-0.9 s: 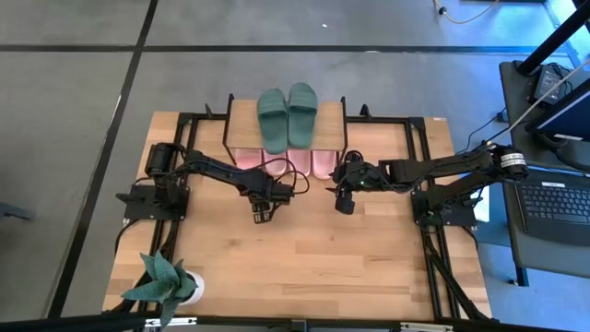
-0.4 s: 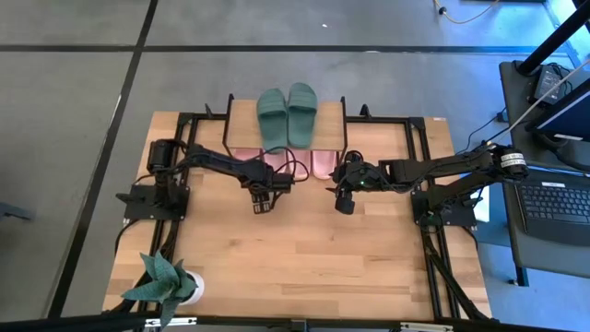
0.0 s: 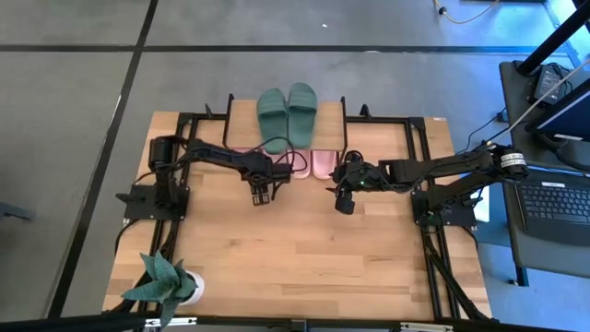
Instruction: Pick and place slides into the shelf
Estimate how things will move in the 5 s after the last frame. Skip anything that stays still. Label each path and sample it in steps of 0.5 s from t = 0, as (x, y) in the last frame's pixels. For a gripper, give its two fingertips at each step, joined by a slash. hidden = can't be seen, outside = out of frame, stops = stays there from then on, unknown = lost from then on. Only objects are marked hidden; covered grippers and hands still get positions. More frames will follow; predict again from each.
robot's left gripper: (258, 177)/(260, 185) (262, 184)/(263, 193) (269, 172)/(269, 182) (242, 160)/(243, 170) (229, 163)/(230, 173) stops
robot's right gripper: (326, 189)/(329, 177) (326, 189)/(329, 177) (326, 187)/(328, 175) (342, 176)/(344, 162) (367, 176)/(369, 162) (372, 181)/(374, 168) (371, 183)/(373, 171) stops

